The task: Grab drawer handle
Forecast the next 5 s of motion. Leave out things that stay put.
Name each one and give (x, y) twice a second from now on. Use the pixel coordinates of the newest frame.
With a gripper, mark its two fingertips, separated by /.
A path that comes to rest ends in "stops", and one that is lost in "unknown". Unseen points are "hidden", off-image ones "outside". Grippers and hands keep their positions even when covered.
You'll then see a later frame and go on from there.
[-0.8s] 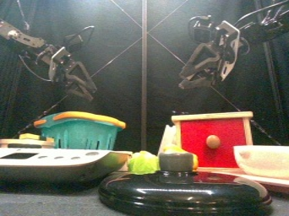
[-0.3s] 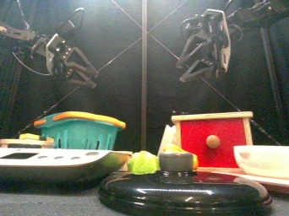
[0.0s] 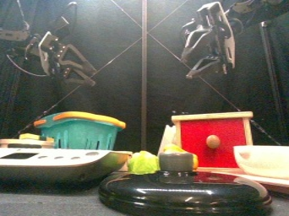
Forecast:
left gripper: (96, 72)/(94, 84) (107, 59)/(106, 78) (132, 59)/(128, 82) (171, 82)/(156, 106) (194, 106)/(173, 129) (208, 116)/(185, 139) (216, 119)/(192, 144) (224, 123)/(200, 148) (225, 129)/(202, 153) (224, 131)/(206, 151) (221, 136)/(209, 148)
right gripper: (182, 61)/(187, 77) (195, 71)/(199, 83) (206, 85)/(209, 91) (209, 97)/(212, 99) (207, 108)/(211, 109) (208, 116)/(212, 117) (207, 117)/(211, 118) (206, 118)/(211, 119) stops

